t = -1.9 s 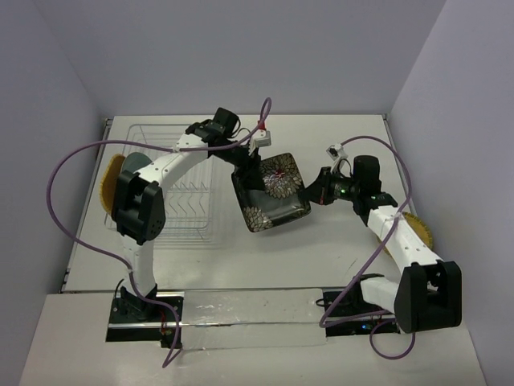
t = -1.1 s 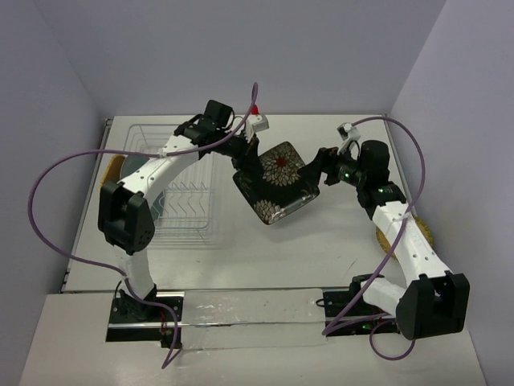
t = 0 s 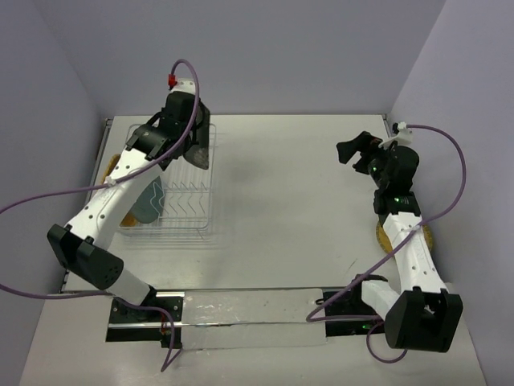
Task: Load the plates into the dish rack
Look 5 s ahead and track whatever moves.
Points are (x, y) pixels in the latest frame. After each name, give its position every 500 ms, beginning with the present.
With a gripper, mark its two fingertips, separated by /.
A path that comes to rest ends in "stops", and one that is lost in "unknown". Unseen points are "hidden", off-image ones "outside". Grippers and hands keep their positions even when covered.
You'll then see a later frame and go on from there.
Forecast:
black square floral plate: (198, 135) (171, 169) (165, 179) (164, 186) (163, 192) stops
robot's left gripper: (182, 132)/(184, 133) (153, 168)/(156, 168) (136, 176)/(138, 175) (142, 186)/(144, 186) (151, 185)/(153, 186) (150, 188)/(163, 189) (131, 186)/(161, 184) (130, 159)/(162, 147) (200, 120)/(228, 120) (219, 122)/(242, 125) (226, 121)/(248, 125)
robot's right gripper: (339, 144)/(361, 152) (334, 151)/(352, 161) (328, 154)/(345, 163) (328, 154)/(345, 163) (328, 154)/(345, 163) (327, 154)/(344, 163) (327, 153)/(344, 163) (340, 153)/(358, 165) (397, 188)/(411, 212) (416, 234)/(420, 263) (410, 242)/(410, 269)

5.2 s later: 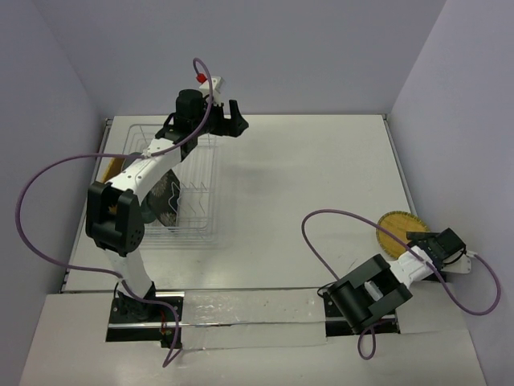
round yellow woven plate: (404, 235) (403, 227) (393, 214) (350, 188) (309, 177) (299, 168) (277, 151) (218, 130) (172, 167) (175, 172) (179, 167)
robot's left gripper: (226, 121)/(247, 124) (224, 116)/(246, 120) (225, 115)/(247, 120) (249, 127)/(265, 135) (279, 151)/(290, 159) (286, 163)/(286, 163) (272, 155)/(272, 155) (187, 136)/(187, 136) (159, 167)/(159, 167) (165, 169)/(165, 169) (170, 163)/(170, 163)
robot's right gripper: (411, 241)/(411, 267) (410, 248)/(410, 256) (411, 235)/(411, 235) (371, 191)/(371, 191) (330, 173)/(330, 173) (326, 164)/(326, 164) (323, 155)/(336, 159) (330, 159)/(347, 168) (330, 162)/(346, 173) stops

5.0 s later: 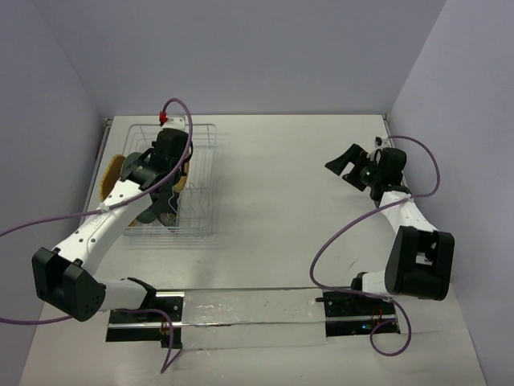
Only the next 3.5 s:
round yellow woven plate: (179, 166) (180, 178) (185, 182) (188, 183) (185, 186) (184, 192) (183, 198) (181, 199)
robot's left gripper: (170, 163)/(170, 163) (170, 176)/(171, 176) (172, 184)/(178, 184) (173, 186)/(177, 186) (174, 188)/(174, 188) (170, 200)/(170, 200) (157, 219)/(169, 216) (152, 176)/(183, 165)
robot's right gripper: (327, 165)/(343, 176) (327, 165)/(343, 177) (328, 165)/(344, 177) (328, 165)/(344, 177) (328, 165)/(344, 177) (328, 164)/(344, 176) (328, 164)/(344, 176) (333, 158)/(350, 168)

